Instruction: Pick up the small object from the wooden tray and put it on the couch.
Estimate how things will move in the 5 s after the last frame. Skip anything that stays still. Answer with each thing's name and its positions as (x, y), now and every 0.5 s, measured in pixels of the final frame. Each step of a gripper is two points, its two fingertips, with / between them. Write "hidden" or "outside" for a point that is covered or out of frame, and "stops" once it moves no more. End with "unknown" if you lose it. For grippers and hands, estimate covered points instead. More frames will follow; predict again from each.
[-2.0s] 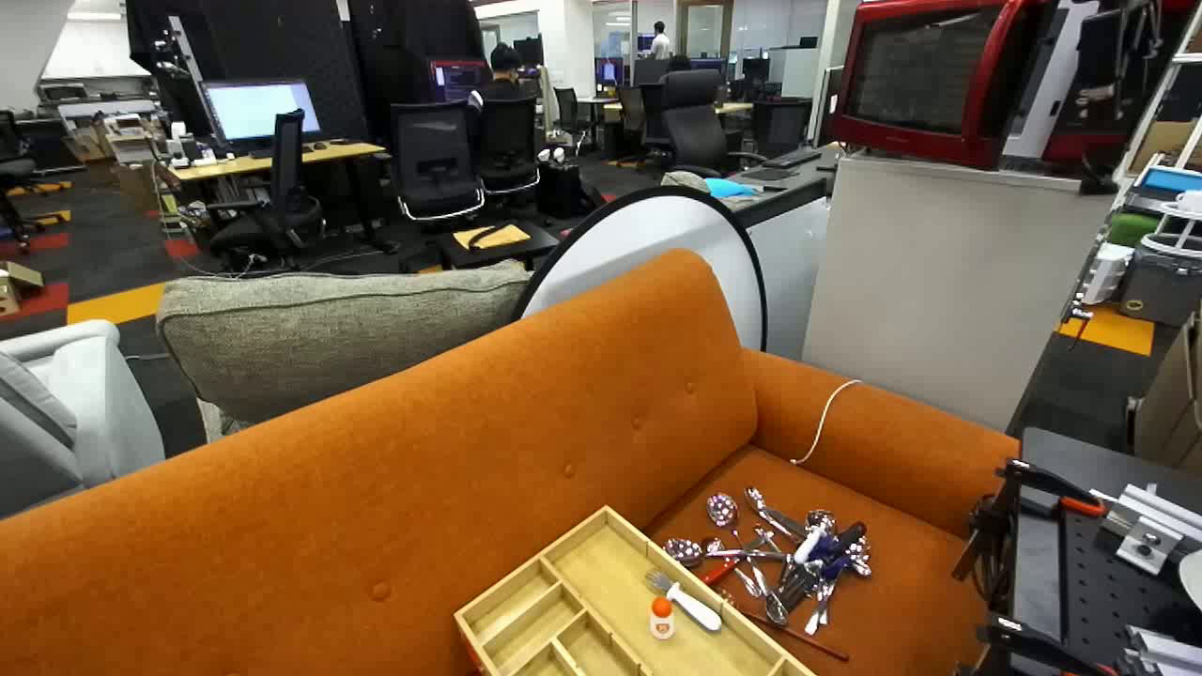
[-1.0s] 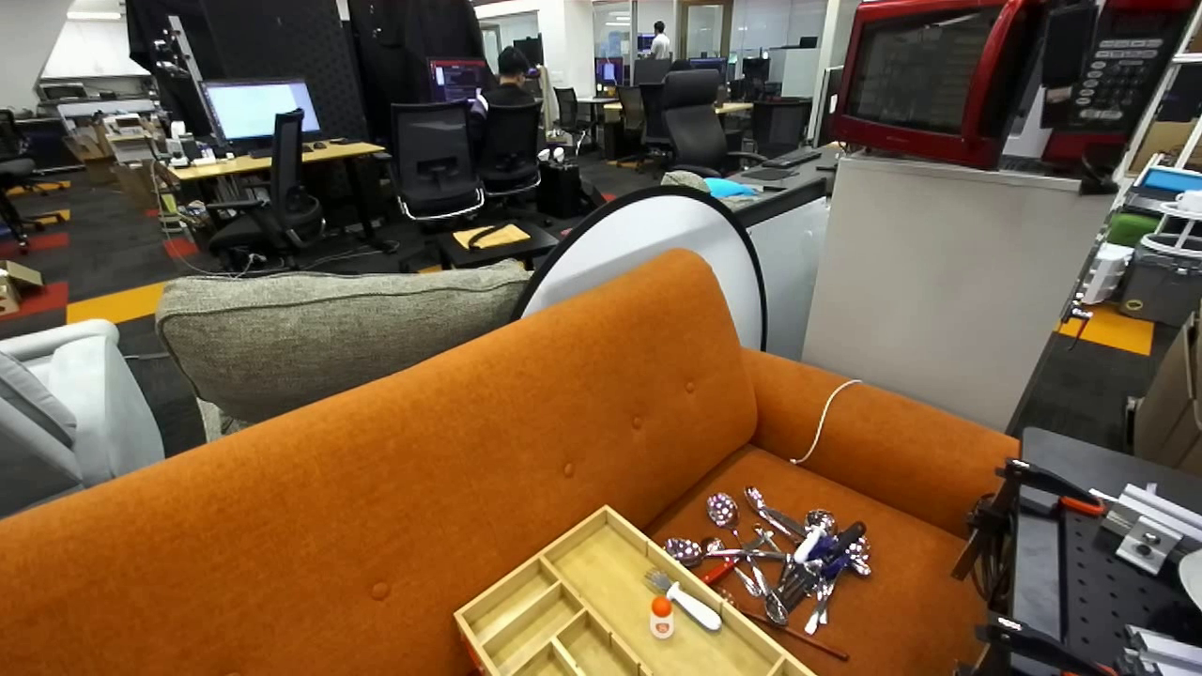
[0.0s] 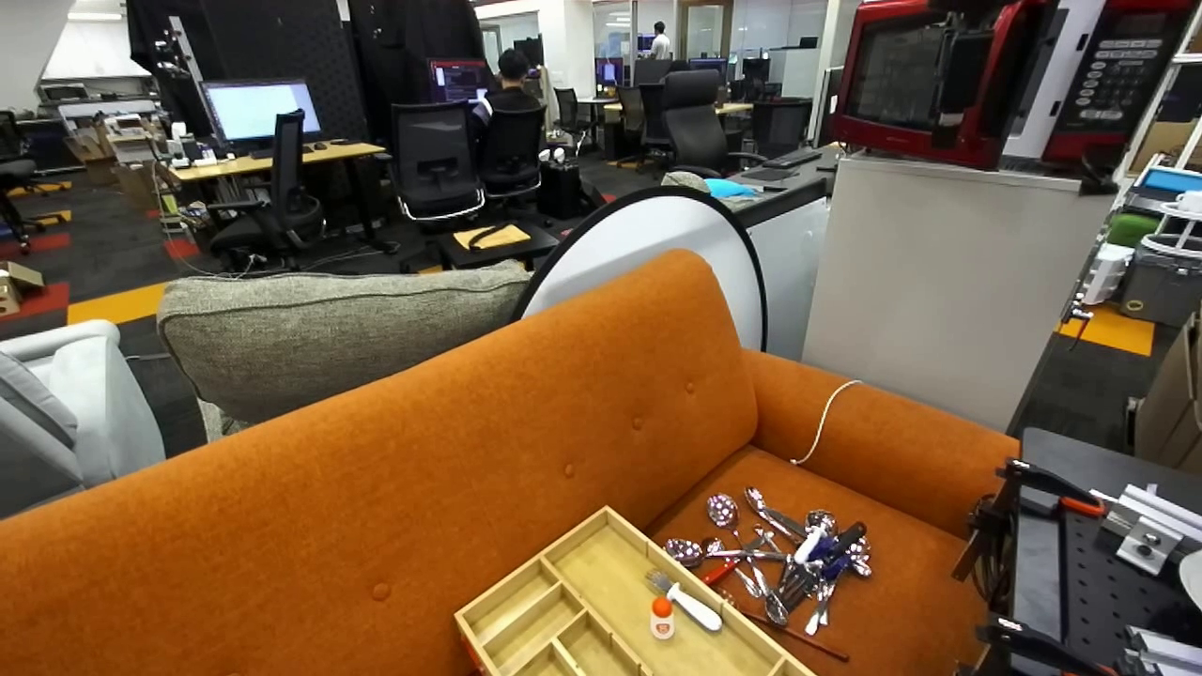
gripper: (936, 117)/(939, 146) (852, 144)/(854, 169) (757, 223)/(764, 258) (746, 227)/(752, 261) (713, 277)/(719, 317) (669, 371)/(685, 419) (660, 384)/(676, 433) (660, 387)/(676, 437) (650, 439)/(665, 492) (643, 507)/(661, 562) (640, 514)/(659, 569)

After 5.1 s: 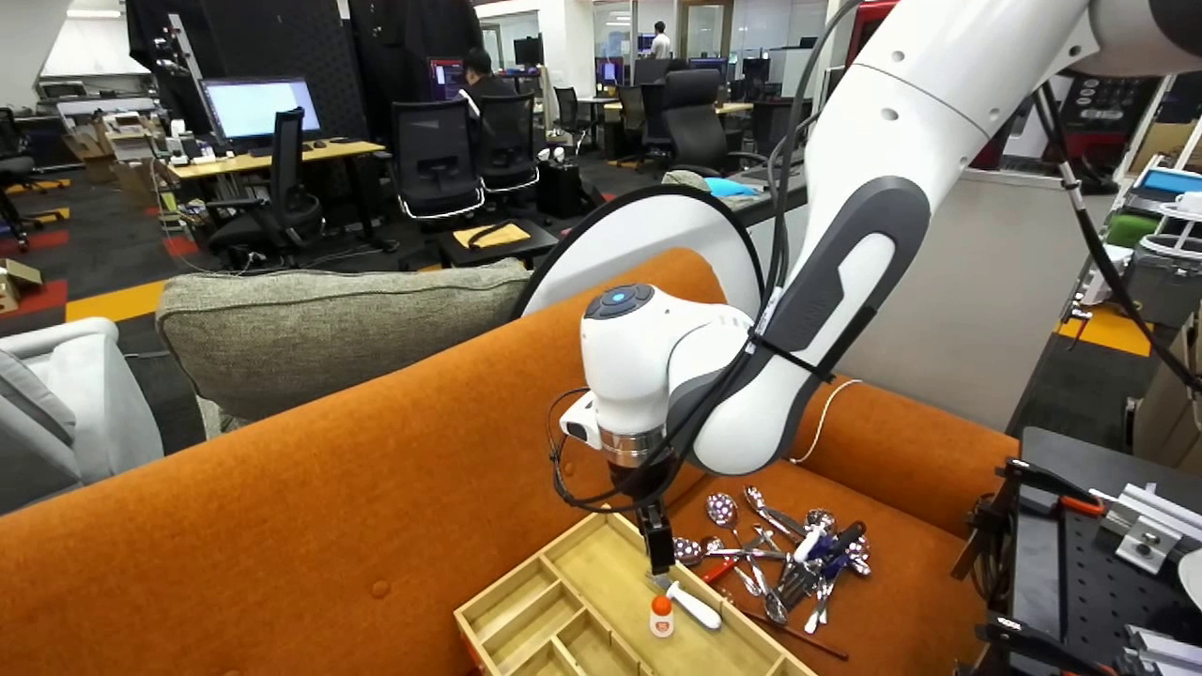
small glue bottle with orange cap: (661, 620) (661, 620) (661, 620) (661, 620) (661, 620) (661, 620) (661, 620) (656, 614) (660, 582) (693, 548) (742, 571)
gripper: (640, 514)/(659, 569) (644, 534)/(662, 590) (644, 564)/(660, 618) (635, 579)/(652, 632) (642, 593)/(661, 646) (650, 592)/(668, 644) (659, 605)/(670, 636) (659, 610)/(666, 630) (649, 584)/(654, 604) (698, 517)/(699, 536) (758, 543)/(755, 561)

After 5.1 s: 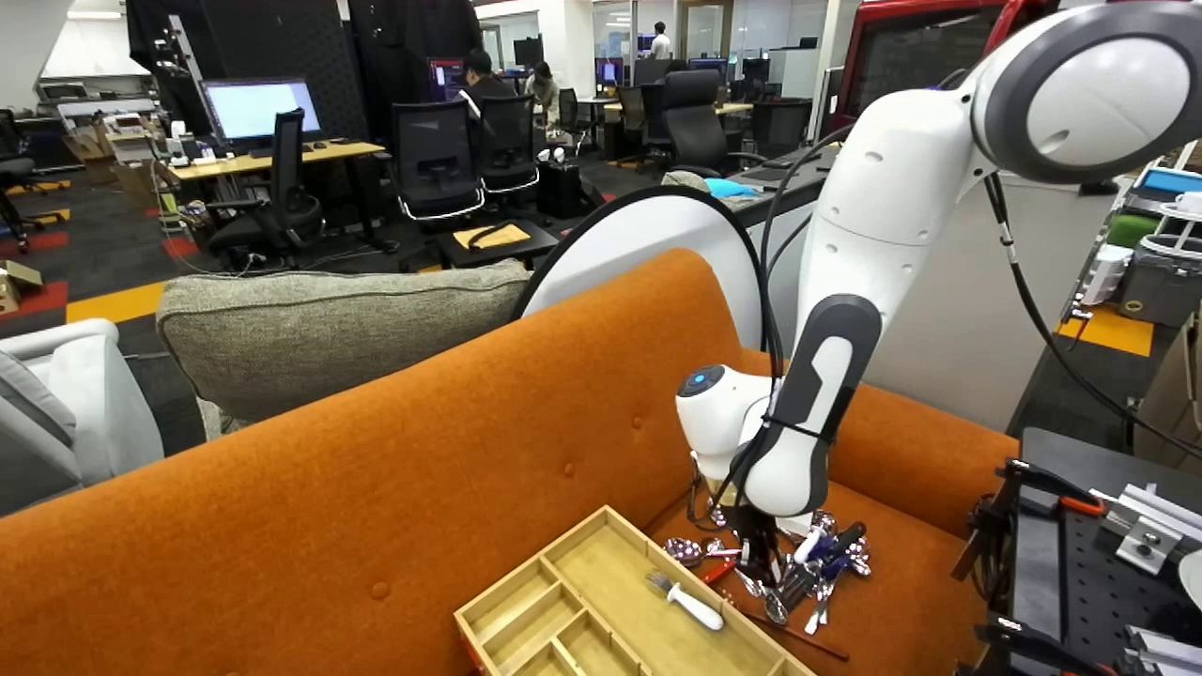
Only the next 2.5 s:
small glue bottle with orange cap: (755, 576) hidden hidden (781, 646) stops
gripper: (772, 563)/(768, 582) (787, 609)/(781, 628) (795, 654)/(786, 670) (788, 648)/(776, 664) (768, 609)/(743, 642) (736, 527)/(709, 561)

